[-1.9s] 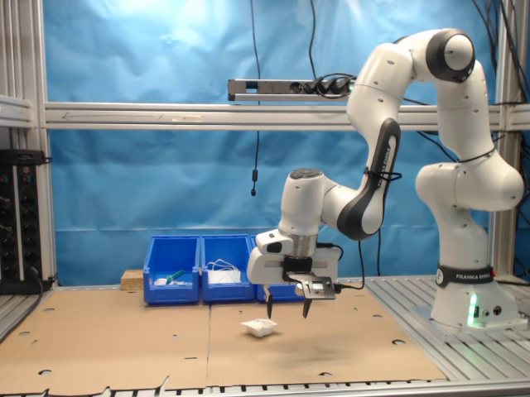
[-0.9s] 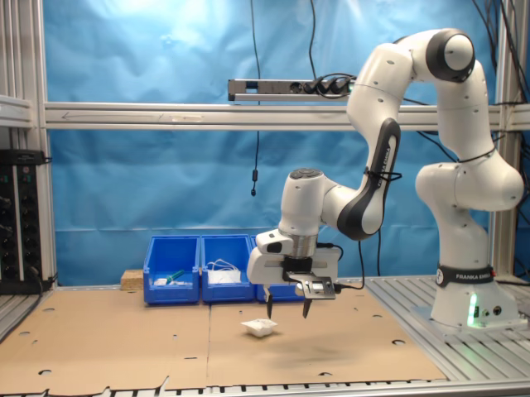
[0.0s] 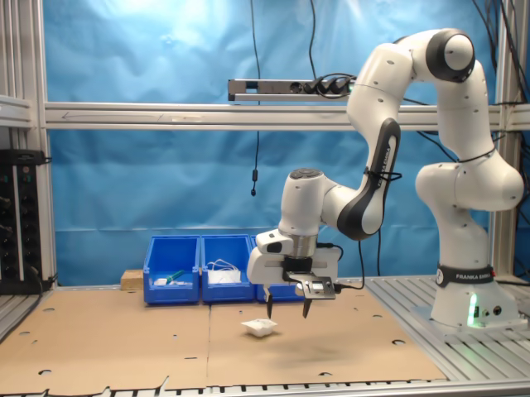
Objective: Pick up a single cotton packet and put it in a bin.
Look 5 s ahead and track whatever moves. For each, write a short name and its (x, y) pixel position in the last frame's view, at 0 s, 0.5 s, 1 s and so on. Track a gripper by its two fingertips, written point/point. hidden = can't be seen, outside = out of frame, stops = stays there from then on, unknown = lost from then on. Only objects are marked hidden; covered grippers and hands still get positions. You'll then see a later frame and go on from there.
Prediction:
gripper: (269, 317)/(303, 316) (269, 317)/(303, 316) (269, 317)/(303, 316) (269, 317)/(303, 316) (269, 317)/(303, 316) (269, 317)/(303, 316) (269, 317)/(302, 316) (264, 314)/(295, 312) (259, 312)/(288, 308) (250, 311)/(277, 305) (249, 311)/(275, 304)

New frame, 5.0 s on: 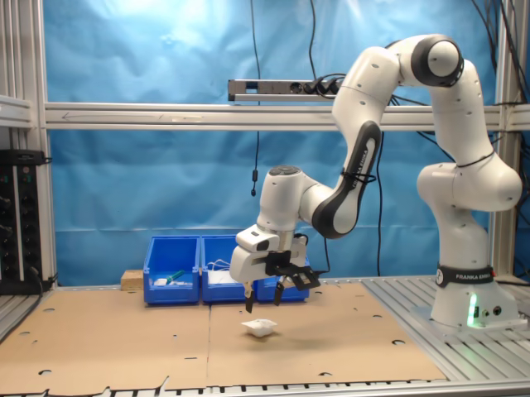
gripper: (249, 311)/(275, 304) (251, 315)/(277, 307) (255, 327)/(279, 317) (252, 333)/(277, 323) (248, 335)/(273, 326) (244, 336)/(270, 328) (240, 332)/(267, 325) stops

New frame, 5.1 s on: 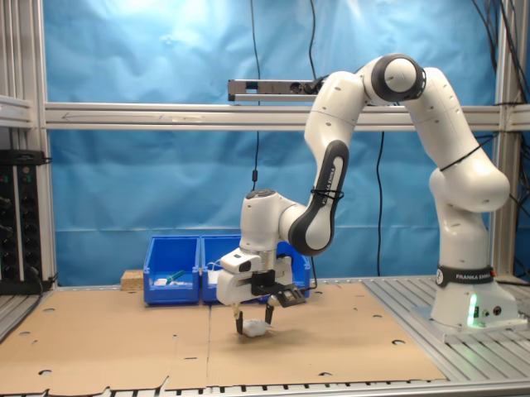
white cotton packet: (254, 328) (254, 328) (256, 318) (257, 318) (257, 318) (257, 318) (255, 298) (253, 252) (260, 237) (269, 229) (272, 217)
gripper: (240, 332)/(267, 325) (240, 332)/(267, 325) (245, 331)/(262, 326) (252, 329)/(256, 328) (252, 329)/(256, 328) (252, 329)/(256, 328) (249, 308)/(253, 307) (246, 263)/(250, 263) (253, 245)/(257, 244) (265, 240)/(268, 239) (268, 226)/(270, 225)

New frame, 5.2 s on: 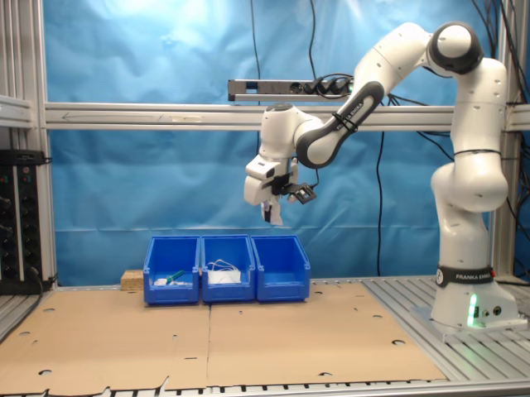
white cotton packet: (272, 212) (273, 210) (273, 209) (274, 208) (275, 208) (275, 208) (276, 237) (277, 273) (277, 280) stops
gripper: (268, 221)/(270, 220) (268, 218)/(270, 217) (268, 218)/(270, 217) (269, 218)/(271, 217) (269, 218)/(271, 216) (269, 218)/(272, 216) (266, 220)/(275, 214) stops

